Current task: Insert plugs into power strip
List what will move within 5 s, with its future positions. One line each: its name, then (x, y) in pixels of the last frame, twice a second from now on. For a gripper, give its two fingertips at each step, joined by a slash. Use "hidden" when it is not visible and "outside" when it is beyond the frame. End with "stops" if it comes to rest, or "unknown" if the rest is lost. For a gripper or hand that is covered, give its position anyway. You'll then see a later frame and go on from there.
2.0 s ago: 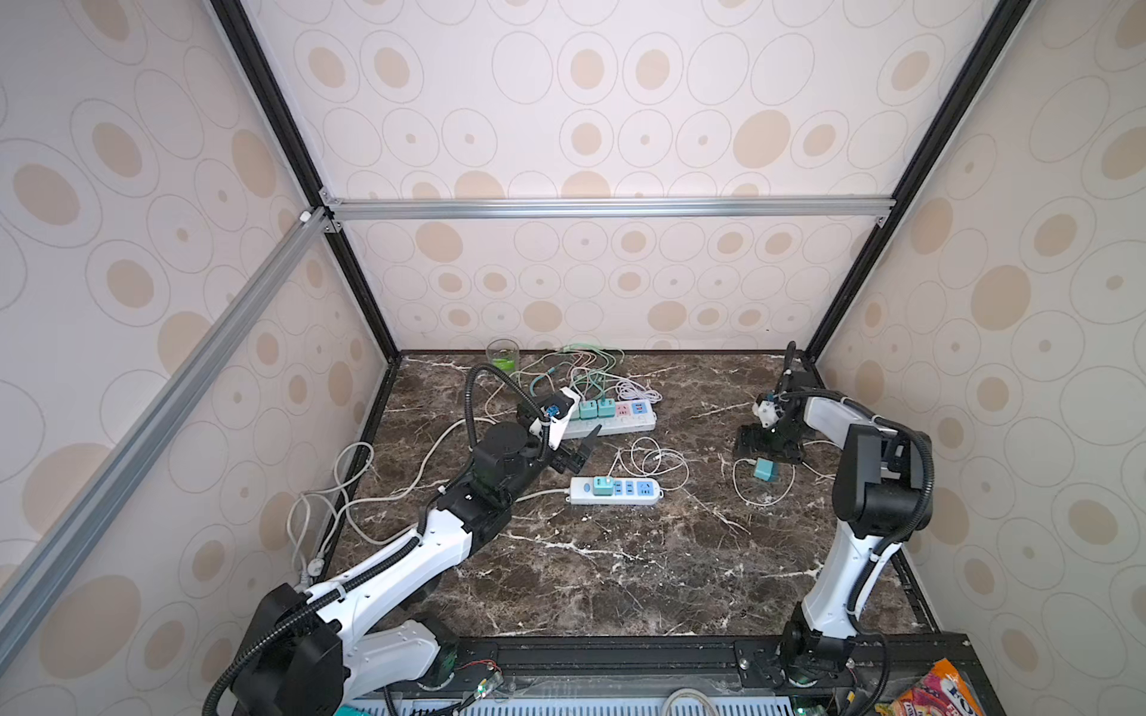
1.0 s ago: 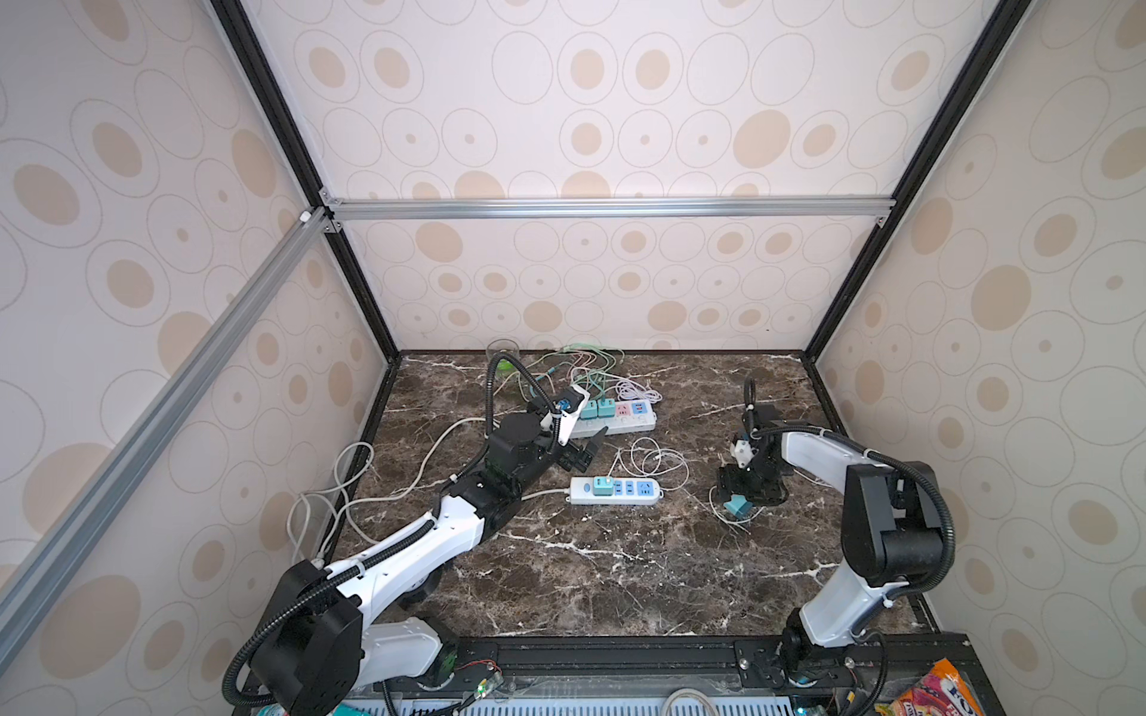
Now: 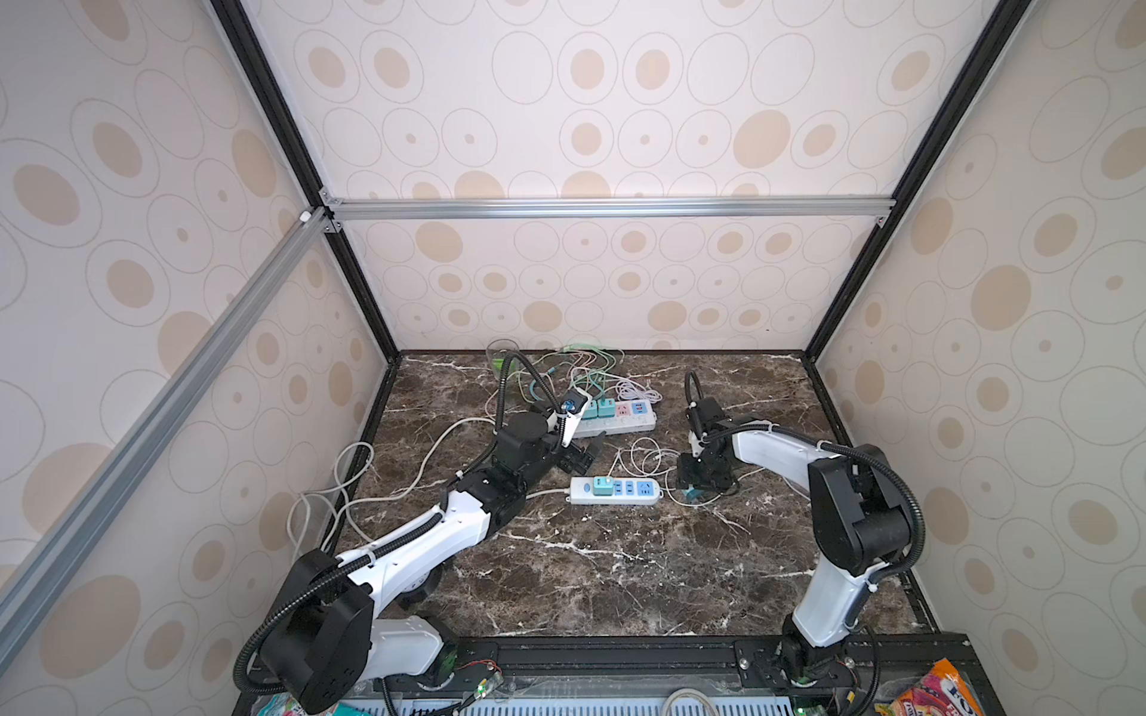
teal plug with white cable: (693, 494) (705, 494) hidden hidden hidden (646, 422) (634, 431) (620, 438) (608, 443) (598, 445) (593, 449)
left gripper: (593, 451)/(587, 471) (595, 451)/(590, 471) (598, 449)/(593, 471) (600, 447)/(596, 468) (612, 434)/(611, 455) (624, 421)/(626, 442) (609, 413)/(598, 428) (615, 421)/(603, 436) (609, 426)/(600, 442) (604, 435)/(598, 452) (602, 442)/(596, 456)
right gripper: (682, 483)/(702, 494) (692, 492)/(715, 497) (693, 496)/(708, 499) (687, 491)/(701, 493) (669, 464)/(681, 461) (650, 438)/(660, 430) (630, 437)/(639, 426) (616, 444)/(625, 433) (606, 449)/(614, 438) (598, 452)/(604, 440) (595, 456)/(602, 442)

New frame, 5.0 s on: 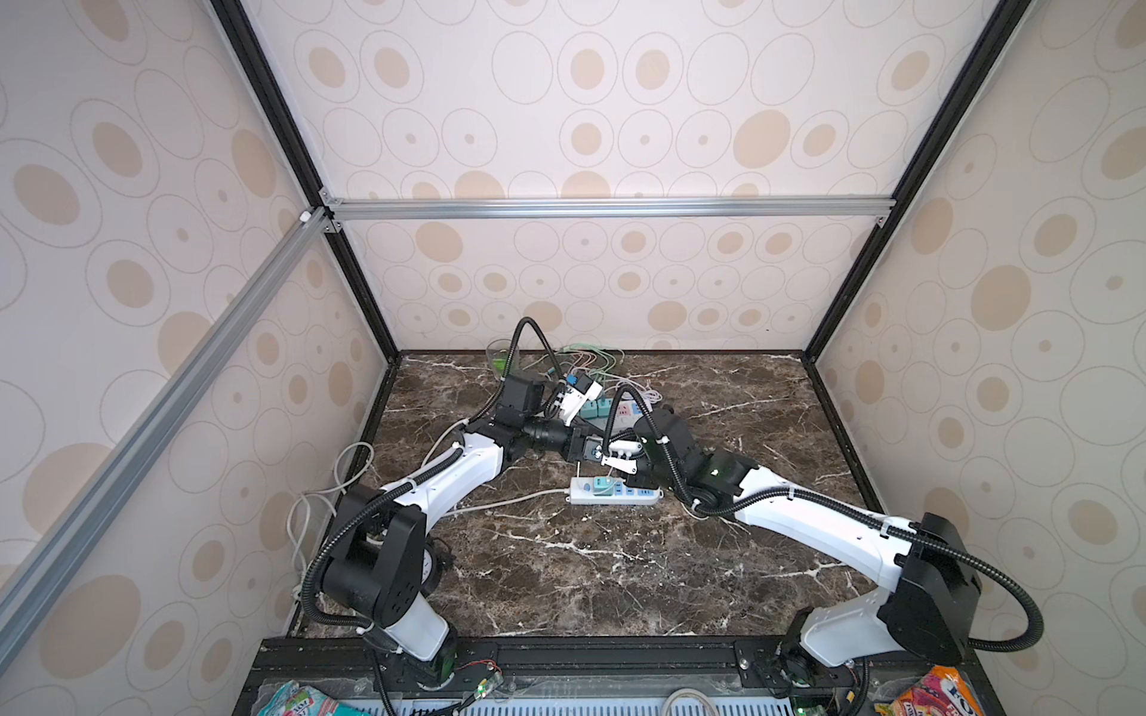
teal plug with white cable: (593, 449) (614, 422) (643, 394) (650, 365) (653, 361) (655, 359) (656, 365) (671, 381) (686, 389) hidden hidden
left gripper: (602, 442)/(596, 456) (620, 417)/(620, 426) (645, 388)/(645, 399) (652, 362)/(652, 372) (655, 358)/(654, 368) (657, 355)/(655, 366) (659, 362)/(657, 372) (675, 377)/(673, 387) (690, 384)/(684, 396) (666, 466)/(657, 473) (657, 485)/(646, 490)
right gripper: (595, 456)/(602, 442) (634, 456)/(645, 433) (702, 439)/(714, 421) (679, 462)/(702, 440) (657, 466)/(660, 433) (637, 468)/(626, 428) (637, 459)/(630, 426) (677, 441)/(671, 412) (696, 397)/(697, 377) (704, 421)/(700, 405) (704, 436)/(699, 420)

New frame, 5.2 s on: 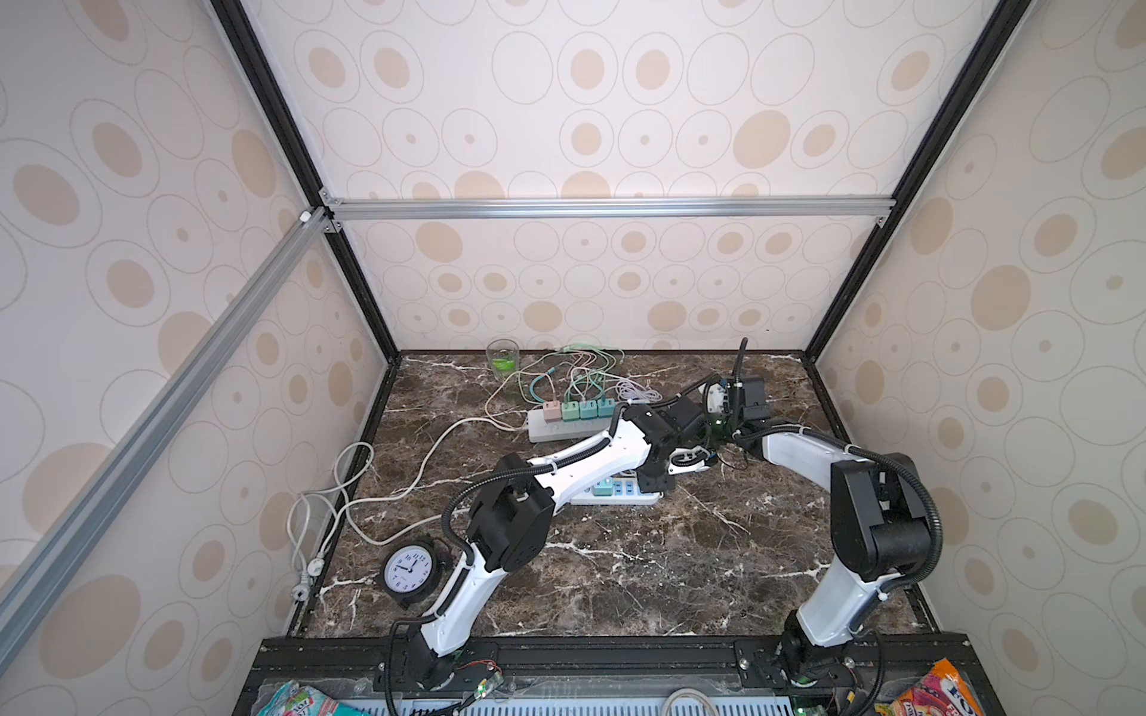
right gripper: (704, 439)/(698, 422) (702, 439)/(697, 422) (700, 442)/(695, 425) (698, 444)/(693, 428) (698, 444)/(693, 428) (698, 444)/(693, 428) (696, 445)/(690, 429) (686, 448)/(682, 432) (676, 451)/(672, 435) (671, 456)/(668, 439) (675, 464)/(673, 446)

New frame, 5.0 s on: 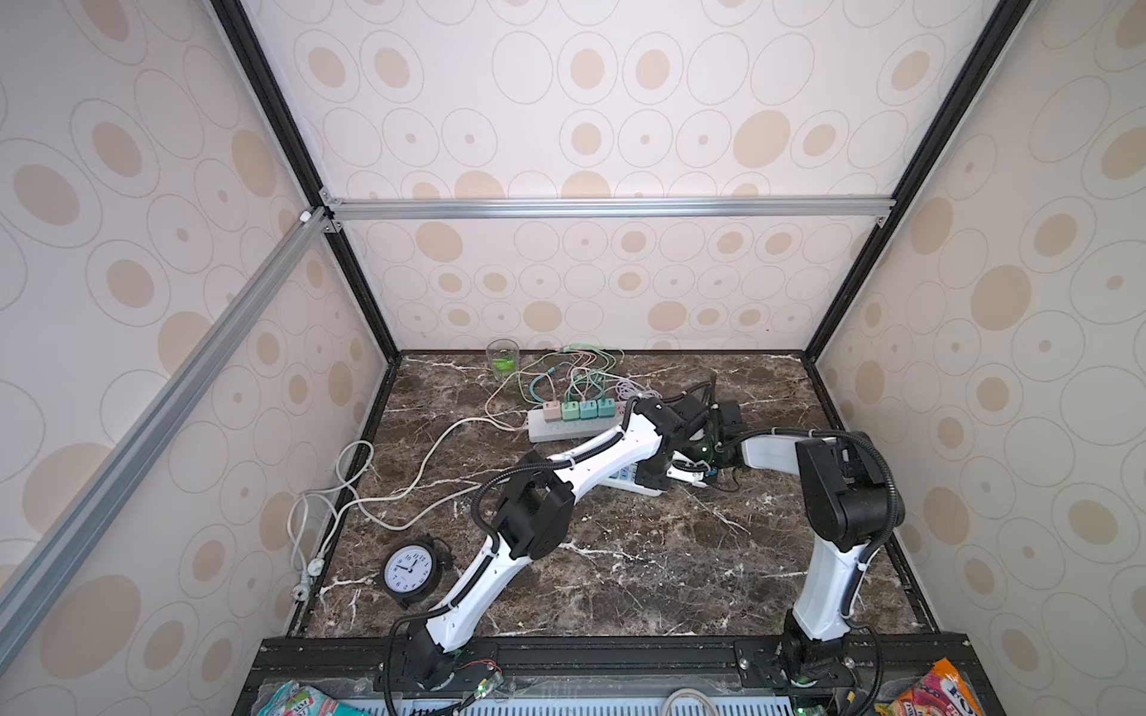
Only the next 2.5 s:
left gripper: (654, 480)/(641, 482) (658, 479)/(643, 479) (629, 452)/(614, 464) (538, 446)/(527, 460) (482, 465)/(473, 473) (480, 462)/(469, 469)
right gripper: (675, 464)/(673, 446) (698, 438)/(701, 417) (721, 426)/(728, 403) (725, 457)/(729, 438) (722, 474)/(723, 458) (722, 474)/(723, 458)

